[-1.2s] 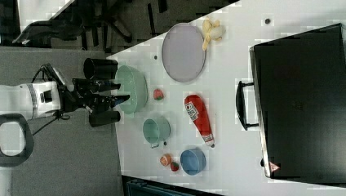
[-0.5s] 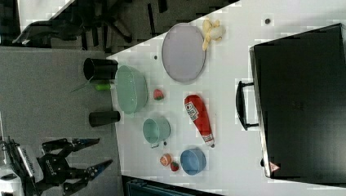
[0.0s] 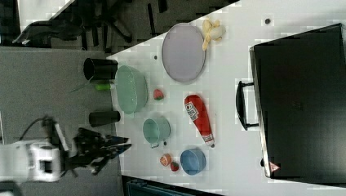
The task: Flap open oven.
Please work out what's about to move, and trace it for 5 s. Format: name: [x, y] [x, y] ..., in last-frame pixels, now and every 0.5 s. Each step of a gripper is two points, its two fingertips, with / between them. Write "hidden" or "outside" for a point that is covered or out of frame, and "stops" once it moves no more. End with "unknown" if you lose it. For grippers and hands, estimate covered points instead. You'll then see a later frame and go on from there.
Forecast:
oven door with black handle: [258, 108] [258, 108] [258, 108] [258, 108] [258, 108] [257, 107] [255, 107] [251, 105] [247, 104] stops
black two-finger gripper: [128, 139]/[131, 145] [164, 131]/[167, 136] [197, 120]/[200, 124] [224, 106]/[230, 108] [247, 113]/[252, 113] [249, 109]/[254, 109] [248, 106]/[251, 106] [241, 106]/[243, 106] [232, 107]/[233, 108] [231, 109]/[232, 109] [233, 110]/[235, 111]

